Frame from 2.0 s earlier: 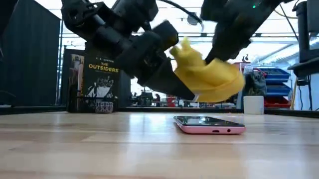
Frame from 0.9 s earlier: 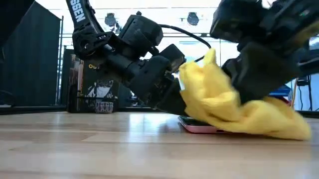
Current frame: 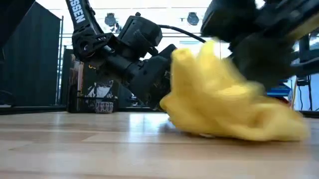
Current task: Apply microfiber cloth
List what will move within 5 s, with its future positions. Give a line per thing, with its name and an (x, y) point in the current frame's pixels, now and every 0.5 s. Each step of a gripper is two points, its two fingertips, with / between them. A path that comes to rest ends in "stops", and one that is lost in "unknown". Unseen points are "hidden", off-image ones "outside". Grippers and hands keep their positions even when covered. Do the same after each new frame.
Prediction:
pink smartphone: hidden hidden hidden (213, 125) (211, 125) (205, 125) (197, 124) stops
yellow microfiber cloth: (228, 99) (218, 99) (208, 99) (212, 98) (236, 98) (235, 101) (253, 93) (244, 99) (236, 101) (229, 94) (213, 91)
left gripper: (195, 116)/(193, 114) (195, 116)/(193, 114) (195, 116)/(193, 114) (195, 116)/(193, 114) (194, 116)/(192, 114) (192, 116)/(190, 114) (191, 101)/(189, 99) (177, 107)/(175, 106) (170, 110)/(168, 108) (173, 91)/(171, 89) (192, 79)/(189, 78)
right gripper: (237, 100)/(233, 98) (226, 101)/(222, 99) (214, 103)/(212, 100) (218, 102)/(215, 100) (242, 100)/(238, 98) (242, 102)/(239, 99) (263, 90)/(259, 88) (246, 99)/(243, 96) (237, 102)/(234, 100) (229, 92)/(227, 89) (213, 87)/(212, 85)

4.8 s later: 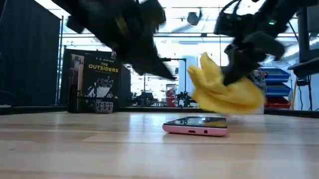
pink smartphone: (196, 126) (196, 126) (190, 126) (176, 124) (162, 122) (155, 121) (157, 121) (160, 121) (165, 121) (172, 120) (171, 120)
yellow microfiber cloth: (225, 89) (196, 94) (207, 105) (193, 90) (179, 75) (168, 80) (173, 95) (193, 84) (201, 95) (208, 104) (202, 92)
left gripper: (175, 79)/(173, 78) (217, 80)/(213, 78) (199, 122)/(195, 121) (176, 108)/(173, 107) (154, 95)/(151, 94) (140, 99)/(138, 97) (143, 103)/(141, 102) (150, 81)/(148, 79) (141, 102)/(139, 101) (141, 120)/(139, 118) (147, 109)/(145, 108)
right gripper: (224, 85)/(222, 83) (195, 89)/(197, 88) (203, 111)/(205, 110) (193, 88)/(195, 88) (183, 66)/(185, 66) (173, 72)/(176, 72) (177, 92)/(180, 91) (196, 79)/(198, 78) (203, 96)/(205, 95) (207, 110)/(210, 108) (201, 91)/(204, 89)

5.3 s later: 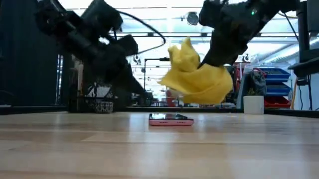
yellow microfiber cloth: (197, 77) (206, 94) (213, 106) stops
left gripper: (148, 96)/(146, 94) (147, 81)/(145, 80) (147, 71)/(145, 69) (147, 70)/(146, 68) (148, 69)/(146, 67) (146, 66)/(144, 65) (128, 60)/(126, 58) (103, 52)/(102, 50) (87, 55)/(86, 53) (82, 44)/(81, 42) (82, 43)/(80, 41)
right gripper: (196, 69)/(199, 69) (202, 44)/(212, 43) (213, 16)/(230, 21) (237, 34)/(252, 38) (244, 46)/(259, 60) (244, 53)/(261, 64) (244, 56)/(262, 66) stops

